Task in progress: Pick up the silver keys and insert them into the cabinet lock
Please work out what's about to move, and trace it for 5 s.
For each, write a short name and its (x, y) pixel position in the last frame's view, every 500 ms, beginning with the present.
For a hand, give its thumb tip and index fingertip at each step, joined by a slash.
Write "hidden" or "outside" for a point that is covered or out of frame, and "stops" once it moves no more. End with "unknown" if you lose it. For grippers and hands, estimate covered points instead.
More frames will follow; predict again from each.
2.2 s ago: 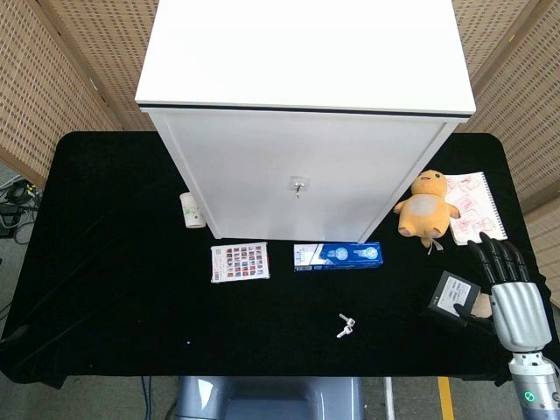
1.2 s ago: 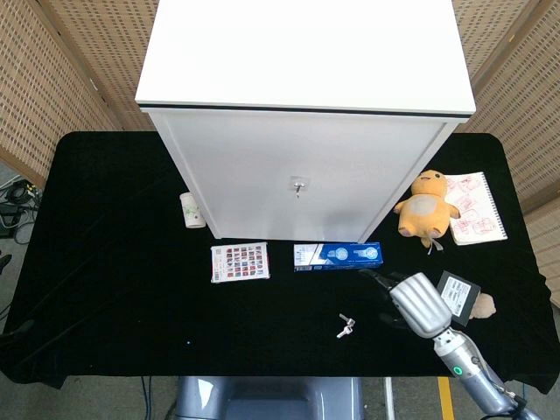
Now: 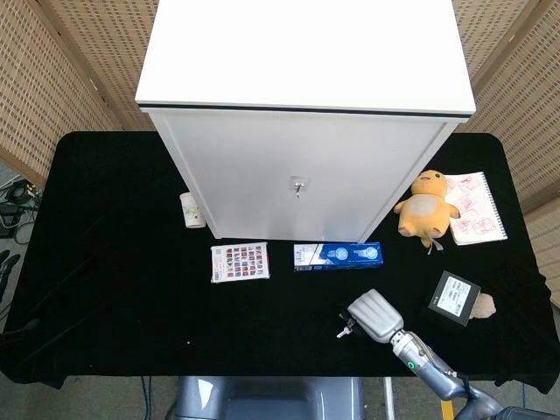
left robot hand: (39, 321)/(19, 255) (40, 321)/(21, 255) (41, 321)/(22, 255) (41, 321)/(22, 255) (41, 321)/(22, 255) (41, 322)/(22, 256) (42, 322)/(24, 257) (44, 324)/(27, 258) (47, 324)/(32, 257) stops
right robot hand: (349, 326)/(345, 318) (352, 330)/(350, 324) (352, 330)/(350, 325) (352, 330)/(350, 325) (352, 330)/(350, 325) (352, 328)/(350, 324) (352, 325)/(350, 320) (354, 313)/(351, 309) (359, 284)/(356, 279) (358, 244)/(354, 239) (336, 223)/(332, 218)

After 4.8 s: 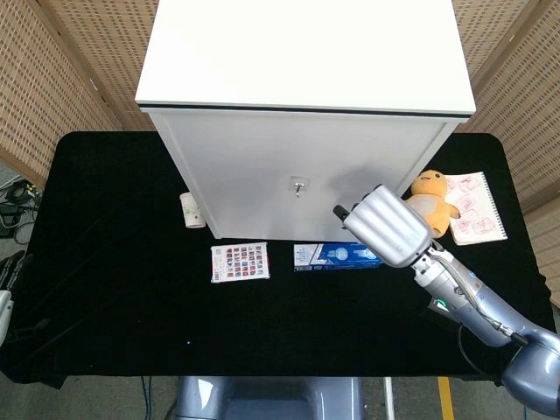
right robot hand: (349, 227)/(346, 221) (316, 218)/(312, 213) (299, 210)/(296, 205) (291, 204)/(288, 199) (294, 204)/(291, 199) (290, 201)/(287, 196) (288, 198)/(285, 192) (286, 198)/(282, 187) (295, 208)/(286, 192) (372, 241)/(360, 222) (435, 279)/(425, 226)

